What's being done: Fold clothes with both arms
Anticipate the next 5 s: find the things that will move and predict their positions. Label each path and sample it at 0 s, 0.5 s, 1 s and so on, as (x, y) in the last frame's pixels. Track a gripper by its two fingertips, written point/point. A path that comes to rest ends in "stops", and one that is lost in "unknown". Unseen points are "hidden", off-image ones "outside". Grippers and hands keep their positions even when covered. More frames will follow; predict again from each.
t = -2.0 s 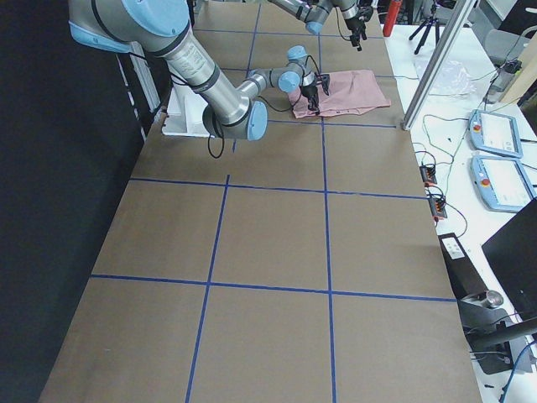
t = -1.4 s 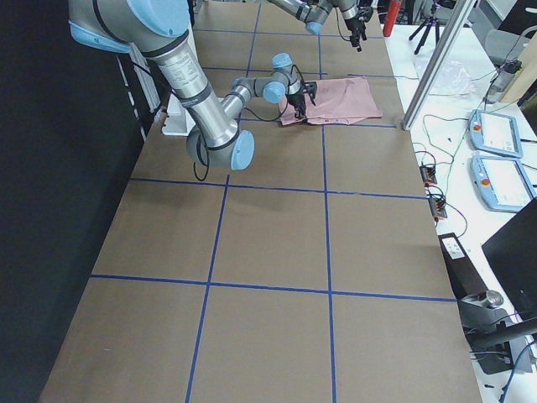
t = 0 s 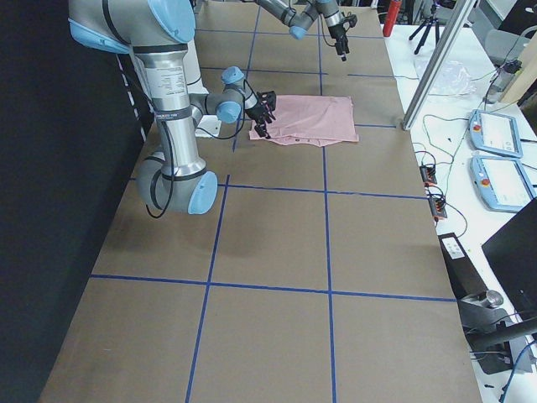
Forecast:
robot's left gripper: (344, 58)/(341, 65) (300, 69)/(298, 73) (268, 81)/(269, 85) (257, 93)/(258, 98) (257, 97)/(258, 101) (257, 97)/(258, 102) (255, 98)/(256, 102) stops

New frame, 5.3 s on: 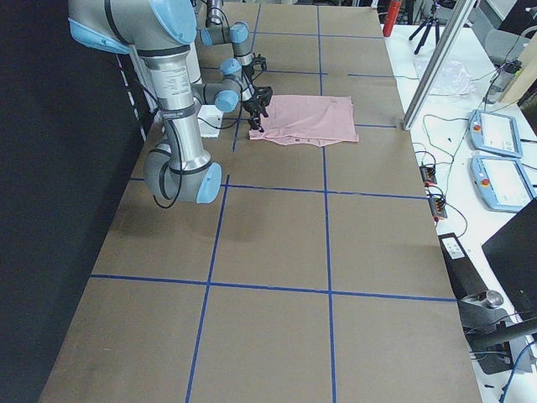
pink cloth: (305, 119) (305, 119) (305, 119) (305, 119) (305, 119) (305, 119) (305, 120) (305, 120) (300, 118) (287, 117) (279, 117)
robot's left gripper: (253, 101)/(253, 101) (253, 101)/(253, 101) (252, 101)/(253, 101) (253, 101)/(253, 101) (253, 101)/(253, 101) (253, 101)/(253, 101) (253, 101)/(253, 101) (252, 100)/(253, 101) (250, 86)/(250, 86) (241, 60)/(241, 60) (246, 65)/(246, 65)
robot's right gripper: (267, 119)/(263, 132) (266, 122)/(262, 132) (263, 123)/(259, 132) (263, 125)/(259, 134) (262, 127)/(259, 136) (262, 128)/(259, 136) (262, 131)/(261, 133) (262, 128)/(261, 129) (258, 114)/(257, 115) (248, 99)/(248, 101) (248, 102)/(248, 103)

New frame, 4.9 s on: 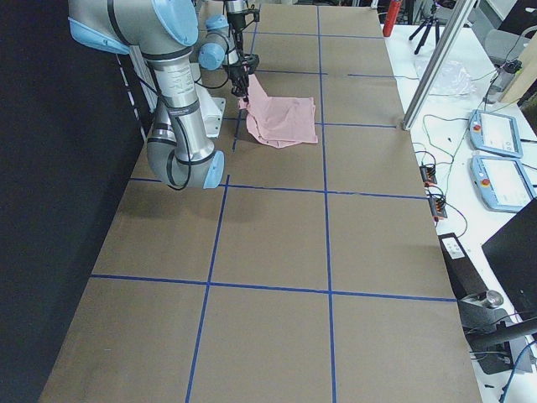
pink cloth: (278, 117) (282, 118) (286, 119) (288, 120) stops
robot's left gripper: (242, 61)/(242, 62) (264, 70)/(264, 70) (290, 80)/(290, 80) (318, 85)/(318, 90) (322, 78)/(320, 87) (318, 58)/(314, 66) (320, 13)/(313, 23) outside/(310, 2) outside outside outside
robot's right gripper: (248, 101)/(247, 102) (259, 102)/(258, 104) (284, 111)/(283, 113) (313, 114)/(312, 122) (319, 109)/(318, 121) (319, 110)/(321, 123) (316, 134)/(324, 148) (304, 188)/(309, 207) (284, 223)/(287, 248) (259, 260)/(260, 288) (256, 270)/(256, 299)

